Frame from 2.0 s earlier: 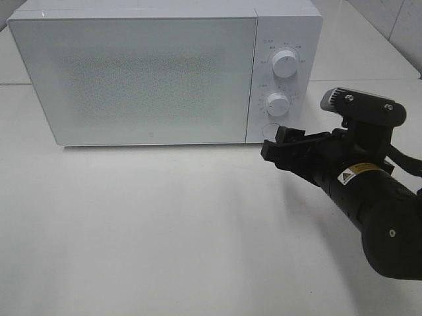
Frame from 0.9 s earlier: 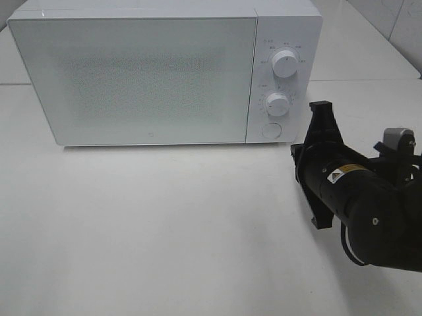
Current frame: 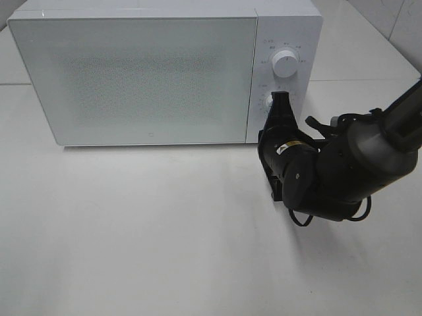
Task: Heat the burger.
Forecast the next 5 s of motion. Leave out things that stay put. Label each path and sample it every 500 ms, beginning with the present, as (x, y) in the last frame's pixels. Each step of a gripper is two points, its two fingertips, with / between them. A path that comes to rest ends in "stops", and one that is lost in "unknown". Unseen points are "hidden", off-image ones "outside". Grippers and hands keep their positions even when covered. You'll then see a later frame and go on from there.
white microwave door: (141, 81) (141, 81) (141, 81) (141, 81) (141, 85) (119, 115) (87, 143) (66, 156) stops
right gripper: (262, 132)/(262, 138) (267, 127)/(267, 133) (268, 126)/(268, 132) (265, 127)/(265, 133) (265, 124)/(265, 130) (264, 125)/(264, 131) (264, 124)/(264, 130) (265, 129)/(265, 135) (267, 143)/(268, 149) (257, 165)/(258, 169) (263, 169)/(268, 174)

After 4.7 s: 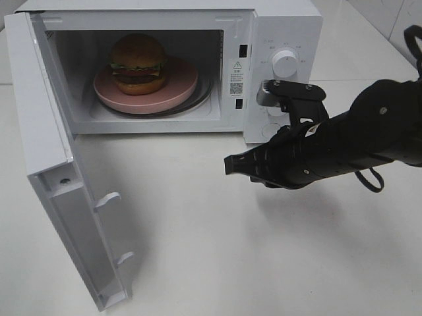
pink plate: (146, 85) (146, 85) (146, 85) (146, 85) (146, 85) (146, 85) (146, 85) (146, 85) (146, 85) (146, 85) (162, 84)
burger: (138, 65) (138, 65) (138, 65) (138, 65) (138, 65) (138, 65) (138, 65) (138, 65) (138, 65) (138, 65) (156, 63)
right gripper: (253, 176)/(259, 178) (269, 165)/(274, 171) (285, 153)/(288, 165) (266, 145)/(267, 156) (248, 137)/(247, 147) (213, 125)/(212, 137) (181, 115)/(180, 128) (175, 111)/(175, 124) (170, 107)/(170, 121) (165, 103)/(165, 118) (165, 104)/(165, 112)

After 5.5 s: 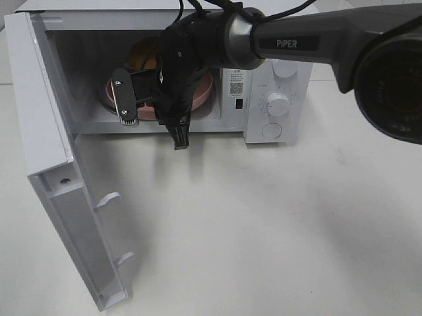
pink plate: (160, 90) (166, 99) (168, 105) (170, 111) (199, 122) (227, 134) (271, 154) (324, 164) (378, 156) (421, 147) (421, 158)
burger: (152, 67) (160, 75) (161, 79) (162, 82) (189, 91) (217, 100) (262, 116) (320, 125) (376, 122) (421, 118) hidden
right gripper: (166, 111)/(166, 118) (180, 118)/(180, 126) (188, 127)/(188, 135) (196, 135)/(196, 144) (229, 150)/(229, 159) (262, 165)/(262, 175) (302, 194)/(304, 207) (344, 214)/(347, 229) (387, 200)/(389, 214) (421, 181)/(421, 193) (421, 183)/(421, 194)

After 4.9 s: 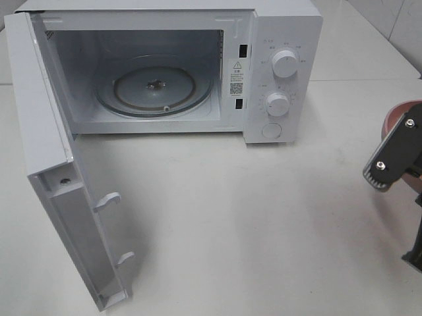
pink plate: (421, 150) hidden hidden (421, 239) (421, 237) (421, 231) stops
right gripper: (421, 178)/(421, 189) (421, 197)/(421, 207) (418, 220)/(418, 231) (411, 242)/(411, 255) (398, 240)/(397, 258) (383, 221)/(379, 255) outside outside outside outside outside

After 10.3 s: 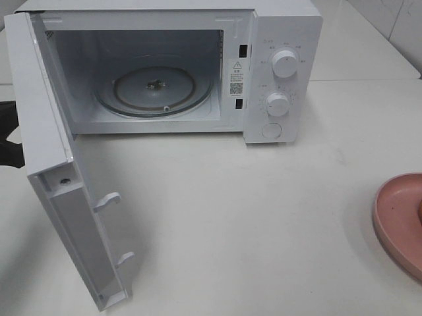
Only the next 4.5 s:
white microwave door: (63, 157) (109, 130) (135, 101) (138, 90) (140, 84) (141, 84) stops
left gripper: (21, 105)/(22, 115) (53, 84)/(55, 93) (100, 87)/(102, 96) (134, 78)/(136, 87) (164, 69)/(166, 78) (181, 62)/(182, 70) (186, 59)/(189, 66) (192, 57)/(195, 63) (177, 74)/(180, 80) (134, 97)/(138, 103)

